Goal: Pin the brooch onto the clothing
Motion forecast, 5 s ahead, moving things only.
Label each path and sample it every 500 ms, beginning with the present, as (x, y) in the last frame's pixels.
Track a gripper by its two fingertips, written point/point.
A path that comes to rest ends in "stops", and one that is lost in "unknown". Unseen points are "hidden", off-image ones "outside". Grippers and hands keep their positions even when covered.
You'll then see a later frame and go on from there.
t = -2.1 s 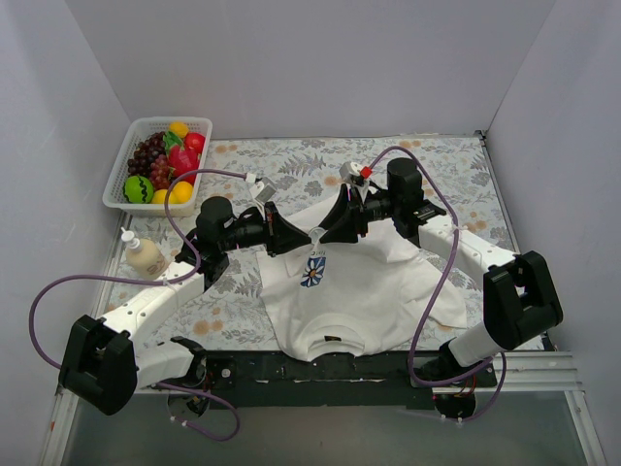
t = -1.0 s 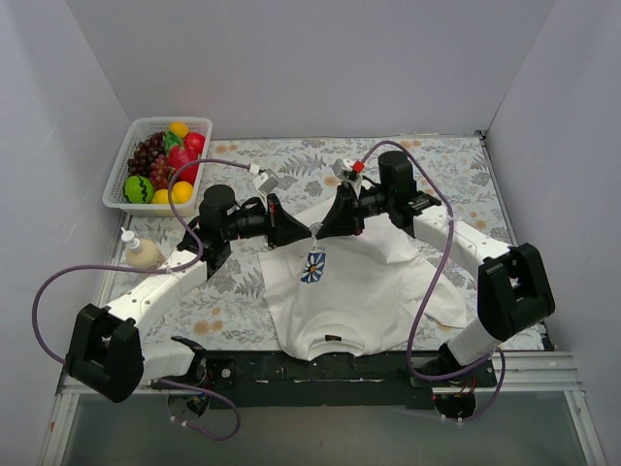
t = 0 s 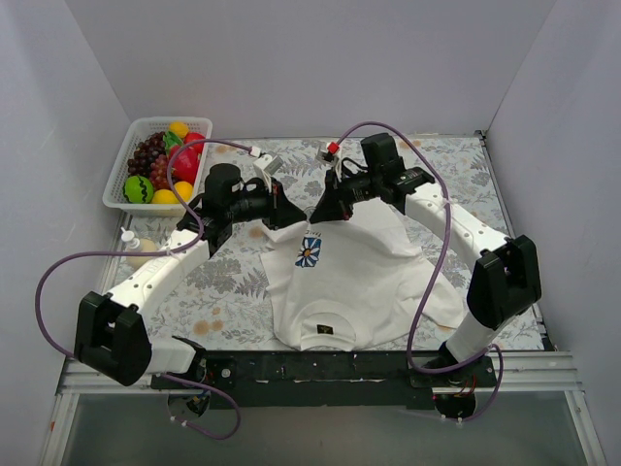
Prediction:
round blue and orange brooch: (310, 213) (307, 212) (306, 212) (310, 214) (313, 217) (315, 220) (317, 222) (317, 223) (316, 223) (315, 220) (314, 215)
robot's right gripper: (308, 218)/(308, 218) (306, 215)/(306, 215) (306, 215)/(306, 215) (310, 219)/(310, 213) (318, 223)/(320, 202) (332, 228)/(326, 204) (323, 229)/(317, 214) (318, 229)/(313, 219) (317, 231)/(313, 223) (317, 228)/(316, 227) (318, 222)/(317, 222)

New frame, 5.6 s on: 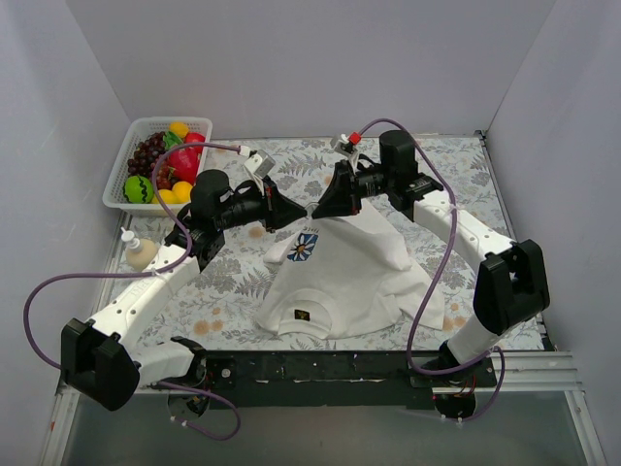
round blue and orange brooch: (311, 208) (308, 205) (308, 204) (310, 206) (324, 244) (333, 287) (332, 304) stops
robot's left gripper: (307, 211)/(309, 212) (304, 207)/(305, 208) (303, 208)/(304, 209) (305, 209)/(307, 210) (311, 238)/(312, 239) (328, 296)/(331, 298) (307, 247)/(335, 258) (266, 240)/(296, 233) (256, 261)/(283, 247) (257, 262)/(283, 248) (260, 254)/(286, 241)
robot's right gripper: (311, 213)/(310, 212) (309, 208)/(309, 207) (310, 206)/(310, 206) (313, 204)/(317, 192) (332, 193)/(342, 178) (337, 202)/(350, 191) (347, 201)/(365, 196) (352, 191)/(372, 188) (354, 199)/(367, 198) (362, 200)/(362, 200) (391, 164)/(391, 164)

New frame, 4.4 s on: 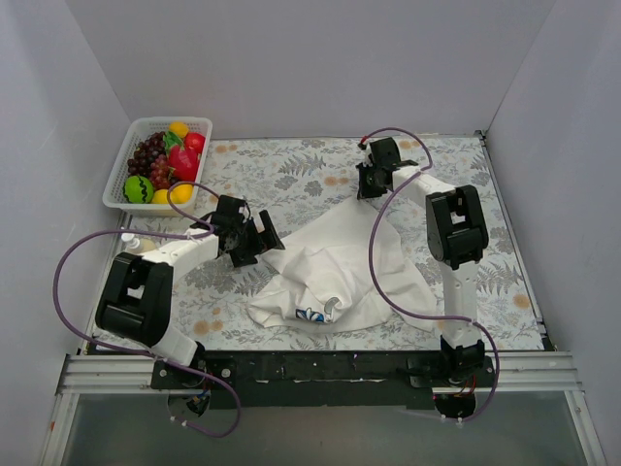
robot's left gripper: (257, 261)/(283, 247) (259, 256)/(285, 243) (268, 240)/(290, 230) (289, 233)/(290, 233) (294, 191)/(296, 190) (348, 260)/(382, 271) (307, 200)/(336, 200) (336, 226)/(353, 232) (343, 232)/(359, 238) (355, 234)/(356, 235) (339, 209)/(341, 210)
robot's right gripper: (359, 197)/(359, 197) (389, 169)/(389, 169) (389, 170)/(389, 170) (384, 172)/(384, 172) (385, 183)/(385, 183) (386, 189)/(386, 189) (385, 191)/(385, 191) (386, 193)/(386, 193) (387, 196)/(387, 196) (388, 197)/(388, 197) (389, 190)/(389, 190)

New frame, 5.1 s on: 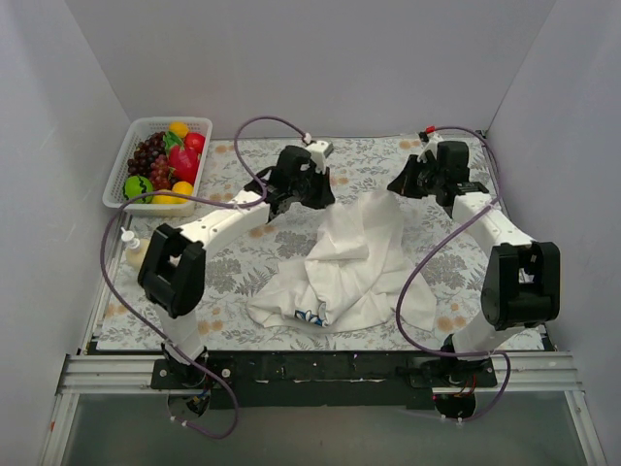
white T-shirt with daisy print: (347, 267) (343, 241) (338, 202) (319, 201) (310, 214) (331, 243) (333, 203) (326, 169) (327, 203) (330, 216) (331, 189)
round blue and orange brooch: (322, 309) (307, 284) (255, 231) (247, 239) (247, 263) (269, 289) (280, 233) (272, 209) (263, 246) (267, 255) (279, 216)
robot's left gripper: (333, 199)/(334, 199) (277, 137)/(279, 137) (220, 77)/(223, 77) (145, 77)/(148, 77) (76, 100)/(79, 101) (167, 99)/(169, 99) (213, 82)/(215, 82) (173, 74)/(176, 74) (152, 78)/(155, 78) (203, 72)/(206, 72) (212, 56)/(215, 56)
robot's right gripper: (390, 186)/(390, 186) (404, 139)/(404, 139) (448, 90)/(448, 90) (486, 82)/(486, 82) (538, 110)/(538, 110) (497, 94)/(497, 94) (459, 73)/(459, 73) (482, 75)/(482, 75) (501, 88)/(501, 88) (466, 78)/(466, 78) (458, 63)/(458, 63)

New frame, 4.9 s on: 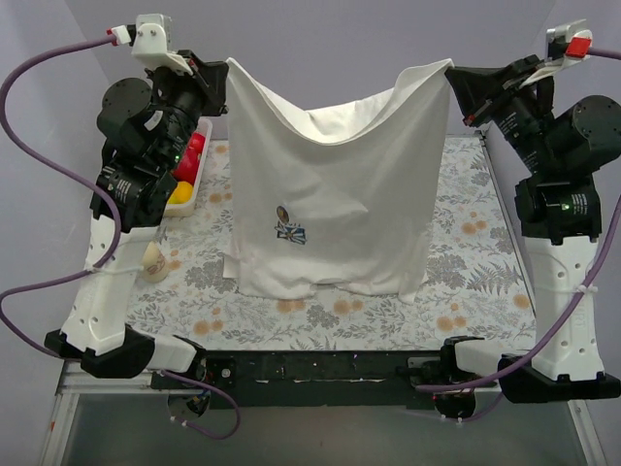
white T-shirt with daisy print: (333, 190) (324, 182) (322, 213) (330, 253) (334, 256) (331, 251) (328, 246) (326, 241) (326, 248) stops
round blue and orange brooch: (282, 215) (263, 220) (251, 259) (259, 286) (279, 266) (291, 246) (289, 242) (287, 232) stops
robot's left gripper: (221, 61)/(224, 61) (155, 58)/(157, 58) (112, 72)/(114, 73) (169, 88)/(172, 88) (241, 116)/(244, 116) (238, 125)/(240, 124) (238, 122)/(240, 121) (226, 127)/(252, 117) (223, 138)/(250, 127) (216, 179)/(246, 166) (222, 247)/(239, 237)
robot's right gripper: (451, 67)/(451, 67) (490, 75)/(490, 75) (537, 105)/(537, 105) (499, 108)/(499, 108) (430, 124)/(430, 124) (415, 130)/(415, 130) (403, 123)/(403, 123) (400, 122)/(411, 124) (403, 129)/(422, 134) (379, 198)/(399, 201) (400, 243)/(415, 246)

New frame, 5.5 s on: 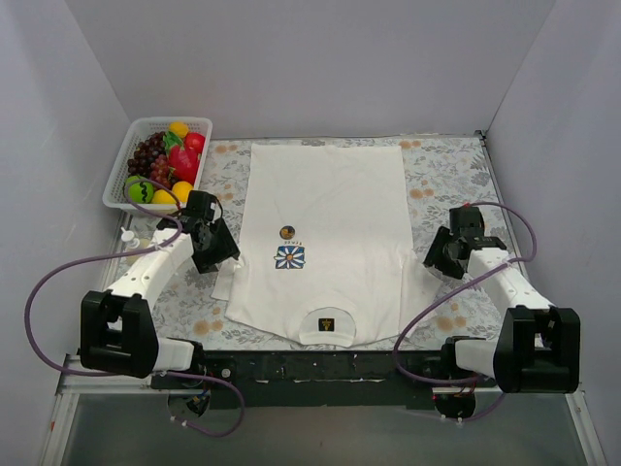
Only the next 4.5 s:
robot's left gripper: (216, 269)/(235, 258) (220, 256)/(240, 246) (222, 253)/(242, 244) (223, 251)/(244, 241) (231, 254)/(234, 253) (242, 277)/(243, 276) (225, 274)/(227, 274) (208, 270)/(209, 269) (206, 260)/(211, 259) (207, 211)/(241, 198)
robot's right gripper: (427, 264)/(443, 271) (436, 281)/(438, 282) (450, 259)/(450, 259) (458, 242)/(472, 247) (391, 231)/(410, 231) (369, 256)/(386, 254) (369, 261)/(386, 259) (370, 261)/(387, 259) (370, 260)/(387, 258) (368, 217)/(394, 213)

